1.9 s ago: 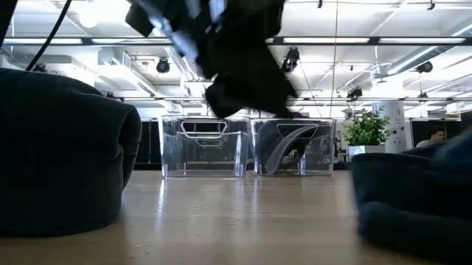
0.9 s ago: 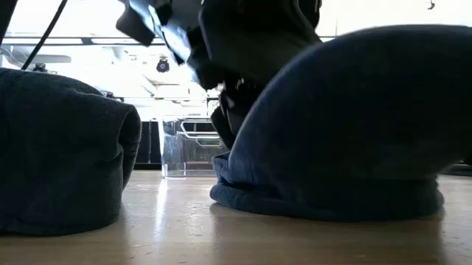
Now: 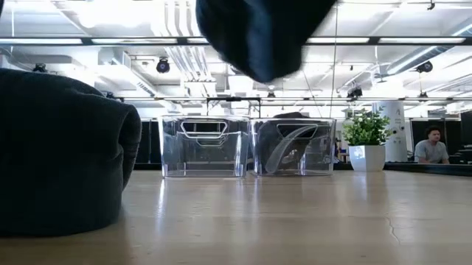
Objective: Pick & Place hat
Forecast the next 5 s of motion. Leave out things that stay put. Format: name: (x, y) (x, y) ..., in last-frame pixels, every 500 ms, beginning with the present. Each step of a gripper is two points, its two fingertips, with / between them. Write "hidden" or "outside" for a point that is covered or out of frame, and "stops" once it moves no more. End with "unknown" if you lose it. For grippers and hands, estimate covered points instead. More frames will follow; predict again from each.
navy blue cap: (262, 18) (230, 39) (216, 68) (212, 100) (209, 133) (211, 138) (210, 140) (205, 148) (201, 151) stops
robot's left gripper: outside outside (89, 11)/(90, 2) (85, 28)/(86, 21) (81, 43)/(81, 37) stops
robot's right gripper: outside (227, 4)/(227, 4) (211, 82)/(211, 82) (202, 97)/(202, 97) (200, 122)/(200, 122) (188, 130)/(203, 134) (199, 118)/(217, 120) (200, 131)/(212, 132) (195, 103)/(206, 108) (191, 137)/(202, 141) (211, 140)/(221, 141)

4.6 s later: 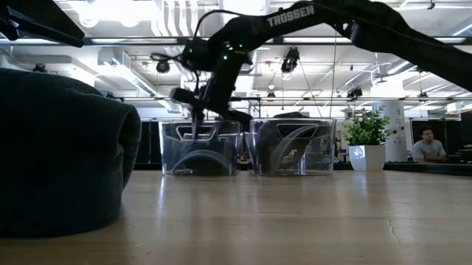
dark slate blue cap: (48, 151) (48, 151) (48, 151) (48, 151) (46, 151) (77, 153) (66, 153) (81, 125) (184, 63) (173, 82) (162, 102)
robot's left gripper: (81, 42)/(82, 35) (81, 42)/(82, 35) outside outside outside outside outside outside outside (98, 27)/(98, 27) outside
robot's right gripper: (195, 144)/(206, 147) (204, 127)/(215, 128) (170, 55)/(183, 67) (86, 81)/(114, 102) (58, 139)/(93, 156) (60, 148)/(96, 163) (55, 146)/(92, 162) (128, 70)/(154, 90) outside/(283, 2) (321, 23)/(332, 31) (304, 125)/(321, 132)

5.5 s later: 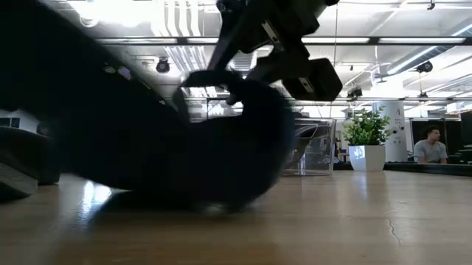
dark slate blue cap: (151, 121) (211, 95) (240, 92) (236, 85) (211, 40) (208, 26) (209, 49) (206, 91) (201, 122) (204, 131) (200, 127)
robot's left gripper: (7, 105)/(5, 107) (141, 75)/(140, 76) (164, 83)/(164, 84) (167, 67)/(166, 68) outside outside (180, 9)/(180, 8) (196, 59)/(196, 58) (194, 92)/(194, 91) (207, 102)/(208, 101) (209, 111)/(214, 106)
robot's right gripper: (209, 101)/(227, 120) (212, 129)/(229, 146) (213, 164)/(231, 178) (259, 70)/(270, 83) (302, 4)/(311, 19) (348, 35)/(363, 53) (433, 32)/(448, 55) (450, 56)/(465, 68) (459, 60)/outside (461, 65)/outside (460, 68)/outside

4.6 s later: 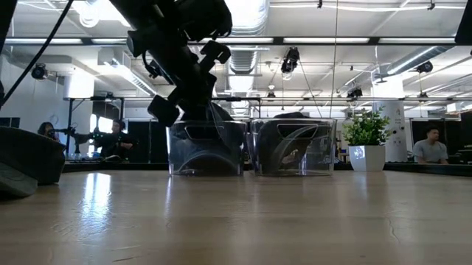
navy blue cap: (206, 155) (206, 155) (206, 155) (206, 155) (206, 155) (206, 155) (206, 155) (207, 155) (214, 155) (219, 155) (222, 155)
dark slate blue cap: (205, 132) (199, 126) (197, 133) (196, 136) (195, 137) (195, 137) (195, 137) (197, 137) (205, 136) (212, 134) (219, 134)
clear plastic bin: (206, 148) (206, 148) (206, 148) (206, 148) (206, 148) (206, 148) (206, 148) (208, 148) (215, 148) (219, 148) (223, 148)
clear plastic bin: (293, 146) (293, 146) (293, 146) (293, 146) (293, 146) (293, 146) (293, 146) (294, 147) (300, 147) (305, 147) (309, 147)
charcoal cap with light logo: (285, 143) (285, 143) (285, 143) (285, 143) (285, 143) (285, 143) (285, 143) (287, 143) (293, 143) (297, 143) (300, 143)
robot's left gripper: (208, 103)/(208, 102) (206, 108)/(212, 102) (209, 105)/(219, 97) (181, 71)/(191, 62) (147, 84)/(157, 80) (146, 127)/(155, 123) (149, 138)/(155, 130) (148, 141)/(154, 132) (166, 142)/(171, 133) (189, 121)/(192, 114) (205, 104)/(205, 103)
robot's right gripper: (461, 65)/outside (460, 68)/outside (460, 70)/outside (460, 70)/outside (469, 59)/outside (468, 53)/outside outside (469, 62)/outside (466, 63)/outside (466, 67)/outside outside

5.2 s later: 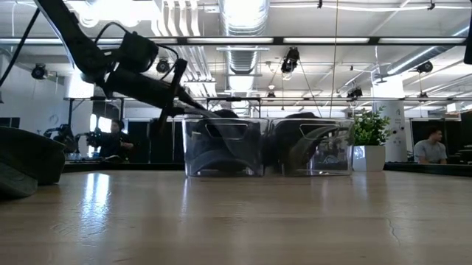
dark grey cap: (15, 162) (15, 162) (15, 162) (15, 162) (17, 162) (20, 163) (38, 164) (118, 169) (198, 174) (239, 178) (270, 181)
robot's left gripper: (205, 114)/(206, 113) (199, 131)/(200, 129) (190, 132)/(196, 125) (165, 119)/(174, 112) (91, 87)/(100, 73) outside outside (153, 78)/(159, 65) (39, 156)/(44, 147) (128, 203)/(137, 193) (169, 92)/(173, 81)
robot's right gripper: outside (471, 80)/outside (471, 80)/outside (471, 79)/outside outside outside outside outside outside outside outside

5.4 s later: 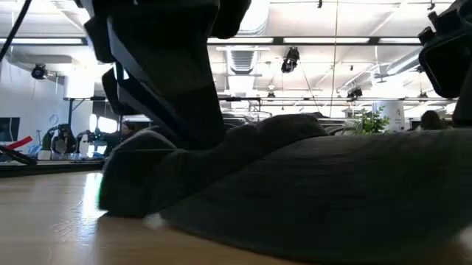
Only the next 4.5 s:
dark grey cap: (295, 184) (273, 155) (332, 121) (324, 55) (313, 53) (278, 36) (271, 38) (280, 27) (308, 21) (332, 26)
robot's left gripper: (210, 152)/(216, 146) (271, 142)/(282, 131) (276, 1)/outside outside outside outside (293, 68)/(304, 57) (154, 69)/(160, 67) (306, 16)/outside outside
robot's right gripper: (445, 168)/outside (401, 134)/(412, 168) (401, 40)/(399, 44) outside (422, 54)/(421, 54) outside outside outside outside outside

